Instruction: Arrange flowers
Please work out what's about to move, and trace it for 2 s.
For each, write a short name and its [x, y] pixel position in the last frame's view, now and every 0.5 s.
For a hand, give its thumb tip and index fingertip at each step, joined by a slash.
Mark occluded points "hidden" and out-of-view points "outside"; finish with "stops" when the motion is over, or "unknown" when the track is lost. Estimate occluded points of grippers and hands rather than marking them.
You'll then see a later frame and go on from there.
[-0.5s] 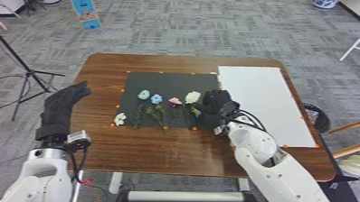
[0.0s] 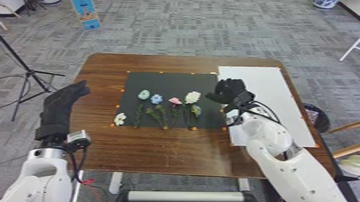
left hand: [48, 99]/[85, 82] [35, 97]/[75, 77] [35, 98]/[77, 79] [35, 99]/[78, 79] [38, 99]/[80, 81]
right hand: [206, 95]/[218, 86] [278, 78]/[253, 67] [319, 79]/[284, 58] [313, 76]/[278, 59] [292, 77]/[258, 70]

